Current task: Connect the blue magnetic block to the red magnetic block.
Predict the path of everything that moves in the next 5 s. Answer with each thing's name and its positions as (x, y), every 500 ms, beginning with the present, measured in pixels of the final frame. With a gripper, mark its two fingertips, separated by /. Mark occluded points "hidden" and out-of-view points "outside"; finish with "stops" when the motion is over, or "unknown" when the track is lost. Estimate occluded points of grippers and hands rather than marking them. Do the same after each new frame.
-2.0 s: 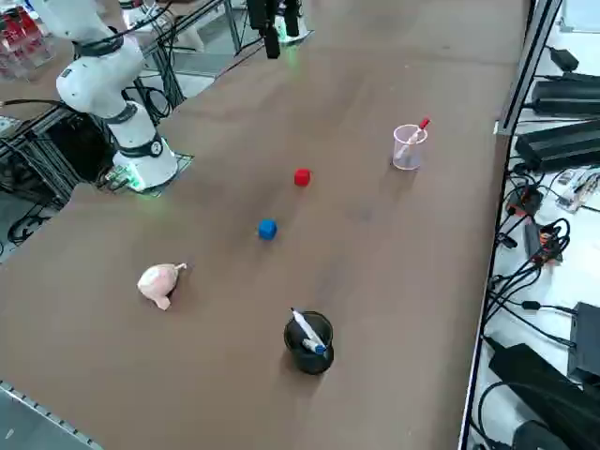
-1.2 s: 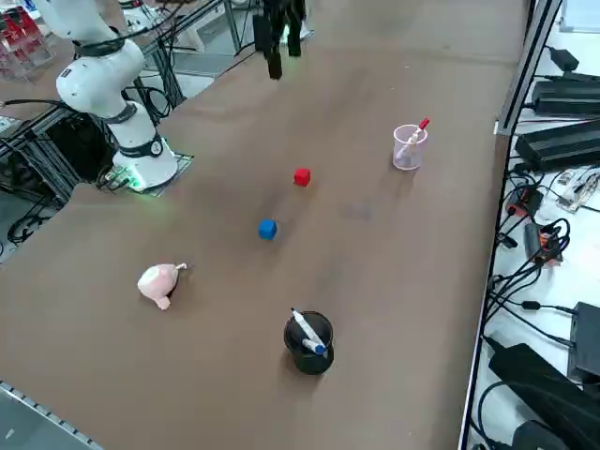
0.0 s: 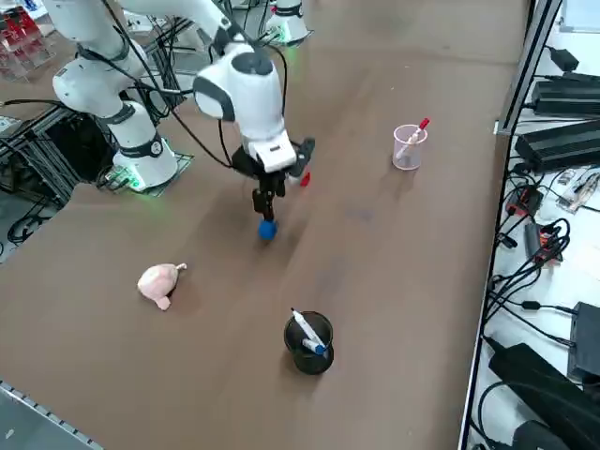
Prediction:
blue magnetic block: (267, 229) (267, 229) (267, 229) (267, 229) (285, 211) (295, 204) (298, 208) stops
gripper: (269, 220)/(281, 195) (268, 237)/(280, 213) (265, 241)/(276, 219) (265, 238)/(271, 226) (286, 218)/(291, 206) (296, 216)/(300, 204) (298, 220)/(304, 207) (298, 220)/(308, 196) (303, 184)/(314, 162) (305, 163)/(316, 145) (300, 169)/(311, 152)

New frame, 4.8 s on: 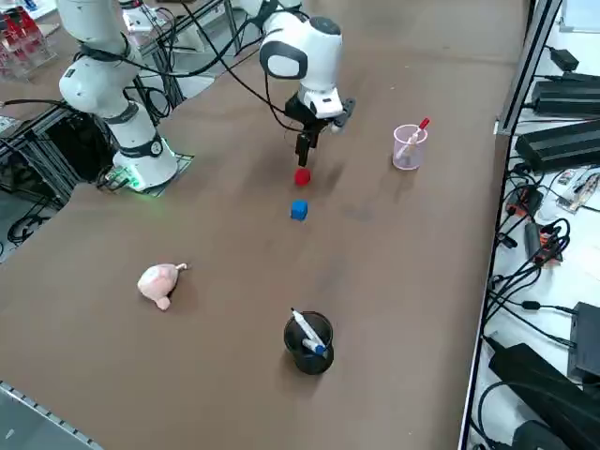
red magnetic block: (302, 177) (302, 177) (302, 177) (302, 177) (303, 177) (305, 179) (309, 181) (312, 183) (312, 188) (311, 194) (310, 200)
gripper: (302, 166)/(313, 148) (298, 173)/(309, 155) (297, 180)/(309, 163) (296, 183)/(308, 166) (297, 185)/(305, 173) (301, 182)/(309, 174) (305, 180)/(318, 175) (304, 185)/(319, 184) (310, 191)/(325, 192) (307, 197)/(322, 199) (303, 198)/(318, 200)

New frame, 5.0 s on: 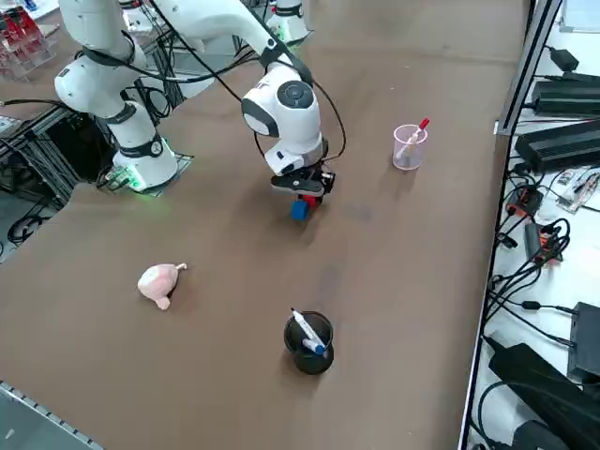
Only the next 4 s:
gripper: (303, 198)/(318, 200) (301, 200)/(316, 203) (301, 201)/(316, 203) (298, 195)/(327, 197) (298, 169)/(332, 162) (299, 152)/(331, 134) (303, 128)/(326, 103) (307, 88)/(327, 63) (291, 55)/(308, 34)

